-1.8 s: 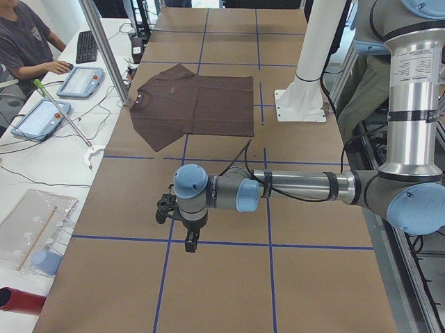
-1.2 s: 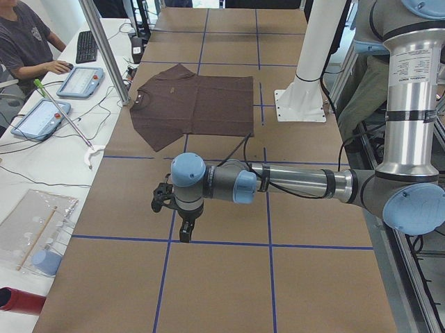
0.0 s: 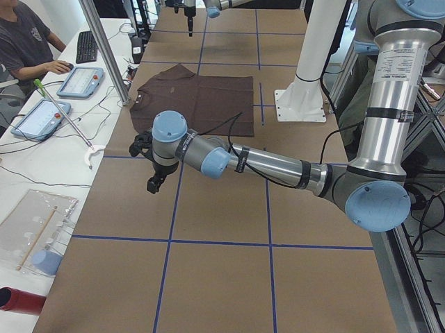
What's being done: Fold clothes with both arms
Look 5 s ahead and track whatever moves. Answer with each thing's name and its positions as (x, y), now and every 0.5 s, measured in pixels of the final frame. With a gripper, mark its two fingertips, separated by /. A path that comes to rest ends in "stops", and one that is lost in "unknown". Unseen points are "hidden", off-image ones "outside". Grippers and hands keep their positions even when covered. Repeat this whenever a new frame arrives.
robot's left gripper: (156, 190)/(171, 171) (153, 186)/(168, 167) (153, 186)/(168, 166) (154, 186)/(168, 166) (154, 186)/(169, 166) (154, 185)/(168, 166) (154, 185)/(168, 165) (154, 186)/(169, 167) (155, 187)/(169, 167) (150, 180)/(164, 161) (151, 152)/(159, 135)
robot's right gripper: (192, 37)/(192, 31) (183, 60)/(185, 54) (180, 67)/(183, 60) (180, 68)/(183, 61) (180, 67)/(182, 62) (180, 66)/(181, 64) (178, 65)/(178, 65) (172, 72)/(172, 72) (173, 82)/(173, 82) (172, 83)/(173, 78) (178, 64)/(181, 58)

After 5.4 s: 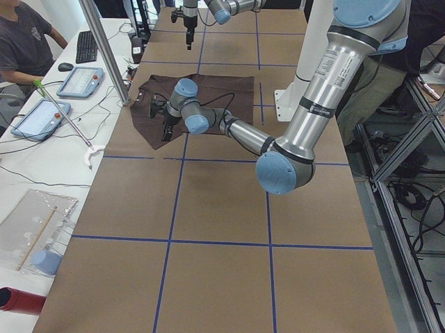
robot's left gripper: (163, 141)/(165, 126) (154, 148)/(155, 134) (151, 150)/(153, 137) (153, 151)/(154, 138) (153, 150)/(155, 138) (153, 149)/(155, 139) (154, 150)/(155, 139) (153, 149)/(154, 141) (154, 144)/(154, 143) (153, 128)/(154, 128) (161, 108)/(161, 108)

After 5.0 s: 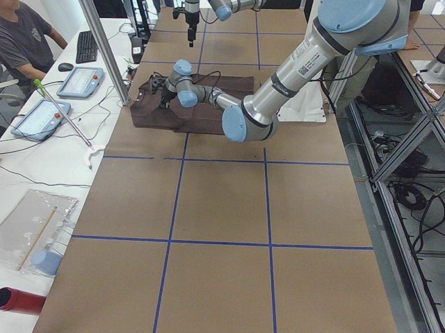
robot's left gripper: (161, 108)/(161, 108) (164, 105)/(164, 105) (166, 106)/(166, 97) (181, 114)/(183, 101) (195, 113)/(199, 98) stops
robot's right gripper: (192, 48)/(194, 41) (191, 46)/(194, 40) (192, 47)/(194, 40) (207, 54)/(210, 48) (231, 69)/(233, 64) (245, 78)/(247, 72) (249, 82)/(251, 74) (251, 82)/(253, 75) (251, 82)/(253, 75) (251, 82)/(252, 77) (252, 79)/(252, 79)

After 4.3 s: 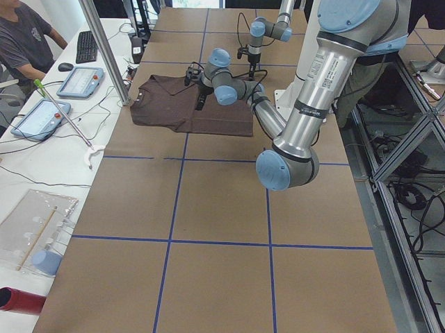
robot's left gripper: (197, 109)/(201, 95) (197, 110)/(200, 96) (197, 111)/(201, 96) (222, 122)/(220, 107) (245, 137)/(239, 124) (259, 141)/(252, 129) (259, 140)/(253, 129) (255, 141)/(249, 129) (253, 141)/(247, 129) (251, 139)/(247, 132) (250, 136)/(248, 133)

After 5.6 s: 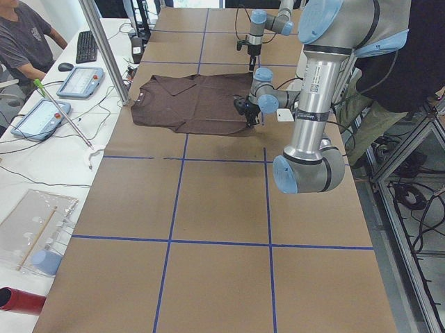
brown T-shirt: (196, 103) (199, 101) (211, 101) (229, 103) (218, 106) (213, 107) (209, 108) (205, 109) stops
robot's left gripper: (248, 127)/(248, 127) (251, 115)/(251, 115) (266, 105)/(266, 104) (286, 96)/(286, 95) (259, 100)/(259, 100) (221, 110)/(221, 109) (195, 125)/(195, 125) (186, 126)/(186, 125) (183, 126)/(183, 126) (181, 126)/(181, 122) (180, 122)/(181, 109)
robot's right gripper: (251, 76)/(251, 76) (256, 71)/(256, 70) (266, 61)/(266, 61) (271, 57)/(271, 57) (249, 60)/(249, 60) (221, 62)/(221, 62) (205, 66)/(205, 66) (197, 69)/(197, 68) (193, 72)/(193, 71) (193, 72)/(193, 71) (199, 72)/(200, 68)

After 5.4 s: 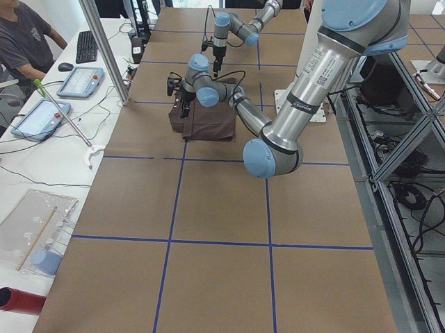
brown T-shirt: (205, 111) (205, 111) (206, 111) (213, 105) (220, 99) (227, 94) (232, 92) (237, 91) stops
robot's left gripper: (182, 118)/(182, 103) (183, 113)/(183, 99) (183, 110)/(183, 95) (183, 110)/(183, 95) (183, 109)/(183, 95) (184, 107)/(183, 92) (189, 104)/(188, 89) (221, 110)/(216, 97) (244, 120)/(236, 108) (251, 122)/(243, 111) (260, 121)/(252, 111)
robot's right gripper: (216, 78)/(220, 71) (227, 81)/(230, 74) (233, 84)/(235, 77) (236, 83)/(236, 82) (238, 79)/(238, 79) (261, 68)/(261, 68) (274, 67)/(274, 65) (251, 62)/(255, 58) (235, 52)/(240, 49) (233, 50)/(238, 48) (232, 50)/(237, 47)

